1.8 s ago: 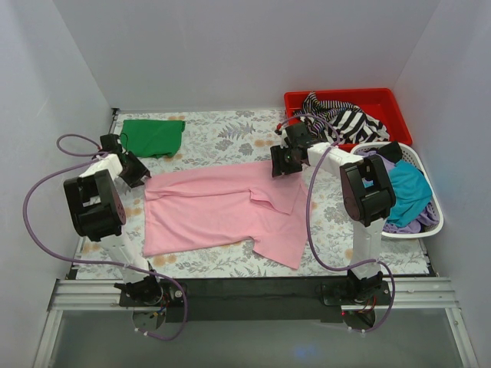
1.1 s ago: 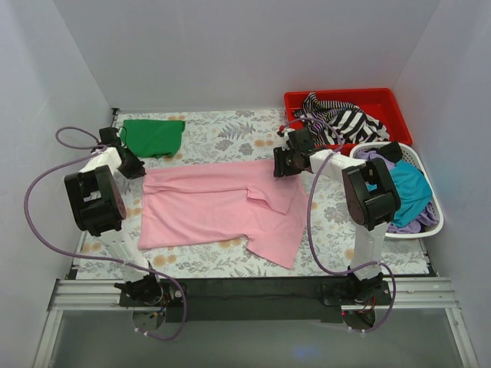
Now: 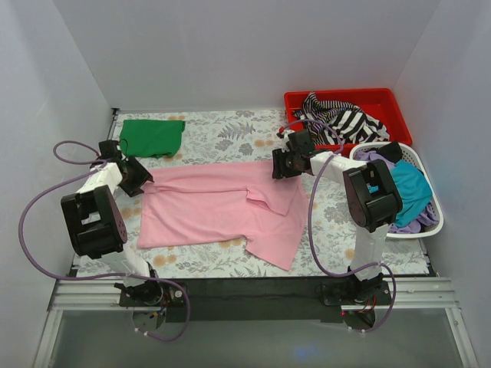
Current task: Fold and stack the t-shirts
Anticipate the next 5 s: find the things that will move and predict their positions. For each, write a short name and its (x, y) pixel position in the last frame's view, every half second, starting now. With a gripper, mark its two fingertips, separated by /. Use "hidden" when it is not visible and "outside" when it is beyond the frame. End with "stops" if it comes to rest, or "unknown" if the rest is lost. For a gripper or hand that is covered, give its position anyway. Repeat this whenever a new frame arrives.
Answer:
robot's left gripper: (143, 191)/(152, 181) (145, 187)/(150, 182) (148, 189)/(149, 188) (142, 192)/(153, 180) (143, 191)/(153, 180) (145, 183)/(147, 181) (146, 183)/(147, 182) (143, 192)/(145, 191) (136, 200)/(137, 199) (131, 186)/(140, 177) (167, 170)/(173, 163)
robot's right gripper: (273, 178)/(283, 176) (273, 178)/(283, 176) (273, 178)/(283, 176) (273, 178)/(283, 176) (273, 178)/(283, 176) (273, 178)/(283, 176) (273, 178)/(283, 176) (271, 182)/(281, 179) (274, 181)/(285, 179) (283, 188)/(295, 185) (284, 184)/(297, 181)

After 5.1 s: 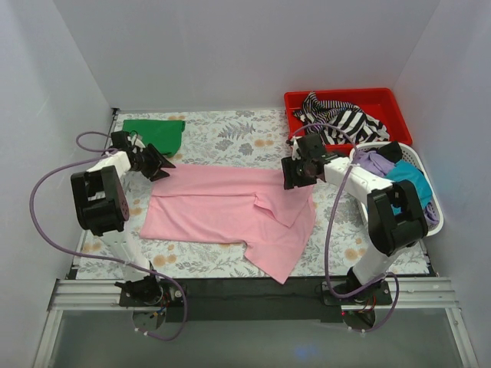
pink t-shirt: (232, 211) (228, 206) (224, 202) stops
robot's left gripper: (169, 174)/(174, 167) (161, 177)/(167, 170) (149, 175)/(161, 164) (139, 195)/(157, 178) (136, 211)/(154, 196) (148, 226)/(164, 209) (153, 241)/(166, 222) (151, 244)/(163, 227) (157, 236)/(158, 235) (158, 235)/(159, 234) (160, 230)/(161, 229)
robot's right gripper: (285, 187)/(298, 185) (279, 186)/(291, 184) (279, 181)/(292, 178) (291, 214)/(306, 213) (285, 247)/(300, 245) (284, 252)/(298, 250) (281, 250)/(296, 247) (281, 249)/(296, 246) (281, 248)/(294, 245) (276, 253)/(287, 251) (280, 253)/(280, 253)

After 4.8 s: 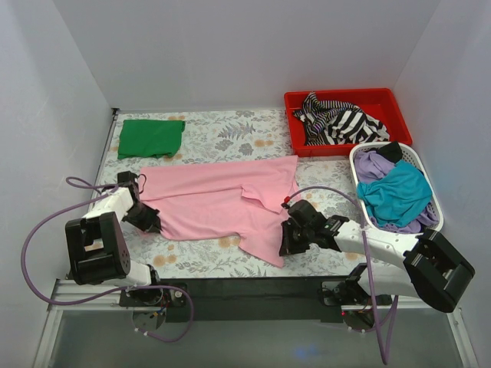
pink t-shirt: (222, 204) (220, 202) (219, 200) (218, 199) (220, 192) (220, 191) (217, 191) stops
robot's left gripper: (160, 232)/(161, 230) (159, 229)/(160, 228) (158, 230)/(160, 229) (159, 236)/(160, 234) (157, 222)/(159, 221) (157, 216)/(158, 214) (151, 211)/(162, 201) (145, 189)/(156, 179) (158, 190)/(167, 180) stops
robot's right gripper: (280, 253)/(280, 253) (278, 239)/(278, 239) (277, 224)/(277, 224) (280, 217)/(280, 217) (293, 197)/(293, 197) (287, 189)/(287, 189) (280, 188)/(294, 183) (280, 178)/(295, 174) (272, 202)/(284, 197) (261, 212)/(272, 207) (252, 208)/(264, 203)

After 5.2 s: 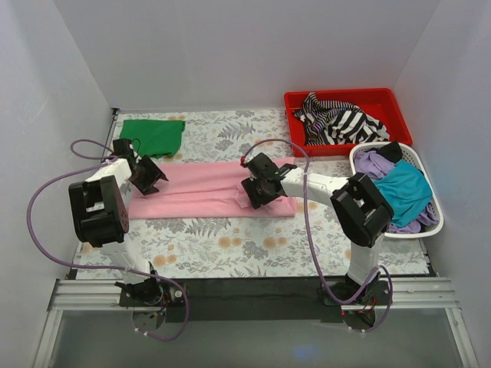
pink t-shirt: (214, 190) (214, 189) (214, 189) (214, 189) (214, 189) (214, 189) (214, 189) (211, 189) (203, 190) (207, 187) (207, 186)
robot's left gripper: (158, 190)/(167, 180) (158, 190)/(167, 181) (157, 187)/(166, 177) (156, 183)/(165, 174) (156, 183)/(165, 174) (156, 183)/(164, 174) (158, 177)/(167, 168) (153, 192)/(162, 183) (160, 214)/(168, 205) (163, 210)/(171, 200) (172, 161)/(179, 152)
robot's right gripper: (254, 205)/(265, 199) (244, 184)/(257, 177) (251, 173)/(264, 166) (261, 186)/(274, 181) (257, 188)/(270, 183) (250, 164)/(264, 159) (266, 177)/(281, 172) (264, 176)/(278, 173) (243, 153)/(256, 151) (252, 144)/(265, 142) (269, 133)/(285, 129)

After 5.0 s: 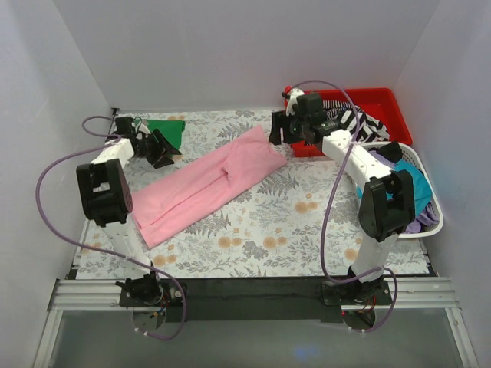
pink t-shirt: (207, 186) (205, 186) (203, 186) (201, 186) (201, 187) (204, 193) (210, 194) (221, 178) (218, 177) (221, 183) (226, 192)
robot's left gripper: (175, 162)/(181, 153) (202, 148)/(209, 142) (204, 151)/(222, 147) (211, 154)/(215, 154) (211, 163)/(213, 162) (218, 182)/(219, 181) (228, 176)/(229, 174) (235, 148)/(236, 147) (213, 137)/(216, 134) (184, 139)/(193, 133) (162, 154)/(175, 144)
robot's right gripper: (269, 140)/(285, 137) (275, 182)/(289, 181) (268, 182)/(281, 183) (262, 171)/(270, 172) (254, 158)/(259, 159) (247, 142)/(253, 143) (251, 137)/(259, 138) (258, 132)/(269, 131) (253, 149)/(264, 146) (215, 206)/(224, 199) (191, 206)/(200, 198)

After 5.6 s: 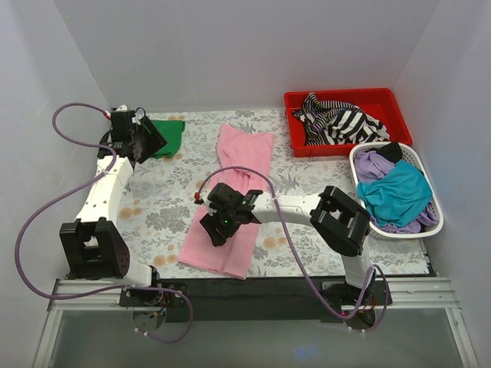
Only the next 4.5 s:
pink t-shirt: (232, 202) (242, 205) (245, 205) (245, 205) (243, 202) (238, 199) (231, 198) stops
robot's left gripper: (153, 152)/(166, 141) (167, 151)/(179, 142) (212, 141)/(220, 136) (227, 138)/(233, 133) (227, 135)/(235, 130) (221, 132)/(228, 127) (211, 130)/(218, 124) (211, 130)/(218, 124) (212, 130)/(218, 125) (205, 129)/(216, 121)
robot's right gripper: (216, 244)/(224, 234) (237, 223)/(250, 212) (260, 161)/(276, 156) (258, 180)/(273, 175) (246, 202)/(259, 196) (215, 224)/(227, 215) (211, 226)/(223, 214) (205, 233)/(215, 222) (198, 250)/(206, 237) (209, 221)/(220, 206)

